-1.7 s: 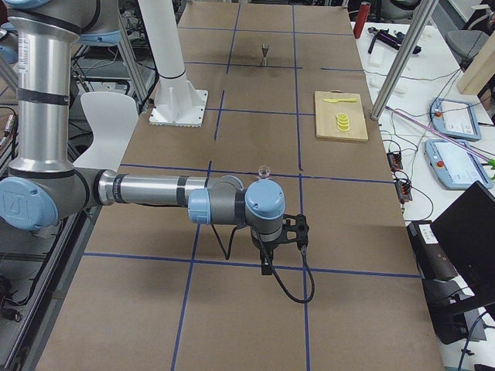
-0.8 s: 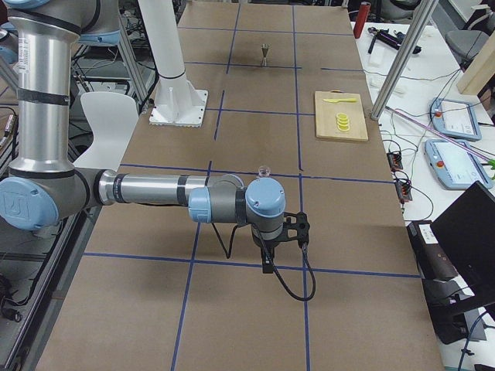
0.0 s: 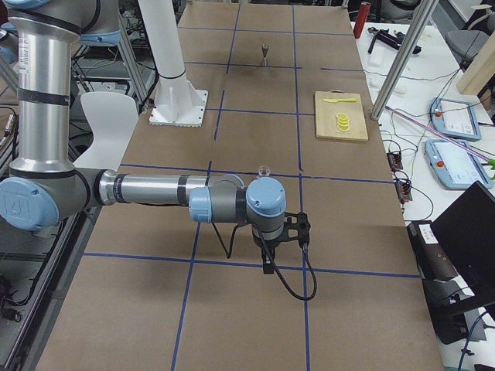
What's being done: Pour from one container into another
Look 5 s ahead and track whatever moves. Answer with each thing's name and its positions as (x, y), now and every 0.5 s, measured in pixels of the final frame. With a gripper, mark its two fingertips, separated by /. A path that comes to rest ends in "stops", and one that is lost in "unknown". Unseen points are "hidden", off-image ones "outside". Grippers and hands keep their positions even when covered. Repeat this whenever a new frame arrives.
robot's left gripper: outside/(273, 3) (264, 9)/(265, 14) (256, 20)/(257, 25) (247, 36)/(250, 41) (242, 42)/(246, 45) (243, 44)/(246, 49) (245, 47)/(247, 53) (249, 50)/(250, 56) (251, 53)/(252, 59) (255, 53)/(256, 60) (260, 50)/(261, 58)
robot's right gripper: (268, 239)/(269, 267) (268, 239)/(269, 268) (261, 242)/(261, 270) (261, 240)/(260, 268) (261, 238)/(260, 267) (261, 236)/(261, 264) (262, 234)/(262, 263) (267, 223)/(268, 251) (262, 191)/(260, 216) (258, 170)/(254, 192) (255, 162)/(251, 183)

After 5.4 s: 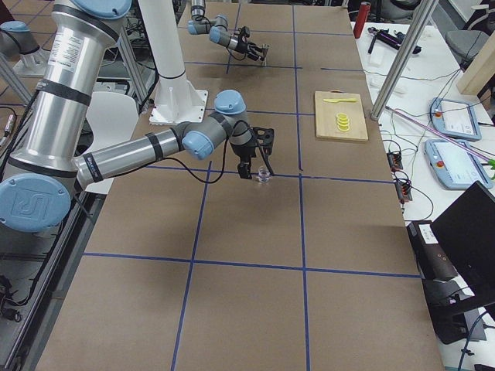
metal jigger: (265, 55) (265, 55) (265, 55) (265, 55) (265, 55) (265, 55) (265, 53) (267, 48) (268, 44) (269, 47) (270, 50)
robot's left gripper: (261, 54)/(262, 62) (263, 56)/(264, 63) (264, 56)/(266, 62) (266, 57)/(268, 63) (268, 56)/(269, 62) (268, 57)/(269, 62) (268, 58)/(269, 62) (269, 55)/(270, 57) (272, 49)/(273, 51) (275, 49)/(275, 51) (275, 55)/(274, 57)
robot's right gripper: (253, 158)/(249, 178) (243, 147)/(239, 167) (240, 144)/(235, 163) (240, 144)/(235, 162) (240, 144)/(235, 162) (240, 144)/(234, 162) (239, 144)/(234, 162) (240, 144)/(234, 162) (239, 145)/(235, 163) (240, 146)/(238, 162) (243, 144)/(242, 160)

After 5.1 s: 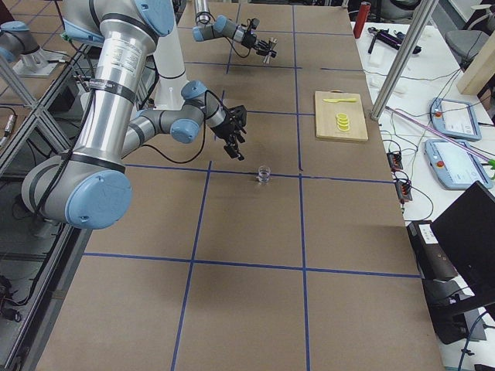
robot's right gripper: (244, 144)/(243, 160) (249, 146)/(248, 161) (254, 153)/(254, 168) (255, 157)/(256, 172) (256, 160)/(257, 175) (257, 163)/(258, 177) (260, 165)/(261, 179) (263, 166)/(264, 179) (267, 166)/(267, 180) stops

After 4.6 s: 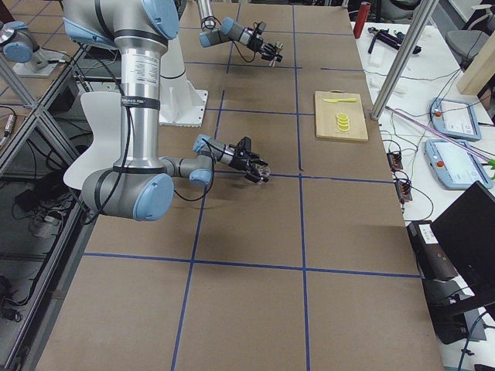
metal jigger: (276, 55) (276, 55) (276, 55) (276, 55) (276, 55) (276, 55) (276, 61) (277, 66) (276, 72) (275, 78) (273, 84)
small clear glass cup: (264, 174) (264, 174) (264, 174) (264, 174) (265, 173) (267, 170) (272, 153) (279, 138) (285, 124) (290, 111) (294, 98)
robot's left gripper: (280, 61)/(279, 63) (280, 61)/(279, 63) (280, 61)/(279, 63) (280, 61)/(279, 63) (280, 62)/(279, 64) (280, 62)/(279, 64) (280, 66)/(279, 68) (280, 73)/(279, 75) (281, 78)/(280, 80) (278, 86)/(276, 88) (275, 91)/(273, 92)
robot's right gripper: (268, 167)/(268, 181) (268, 167)/(268, 181) (267, 168)/(268, 181) (268, 169)/(268, 181) (269, 172)/(270, 179) (271, 167)/(272, 175) (276, 153)/(277, 161) (281, 134)/(284, 141) (291, 122)/(296, 127) (294, 109)/(300, 114) (295, 99)/(300, 103)

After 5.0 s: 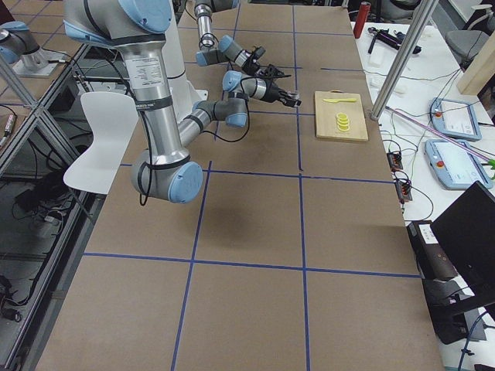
small clear glass cup: (294, 98) (291, 93) (287, 89) (284, 85) (284, 84) (283, 84) stops
robot's left gripper: (275, 90)/(273, 92) (273, 95)/(271, 97) (272, 97)/(270, 99) stops
robot's right gripper: (295, 99)/(300, 104) (292, 89)/(297, 94) (289, 85)/(294, 89) (285, 85)/(290, 89) (284, 84)/(290, 88) (283, 82)/(289, 85) (283, 84)/(289, 87) (283, 85)/(289, 87) stops

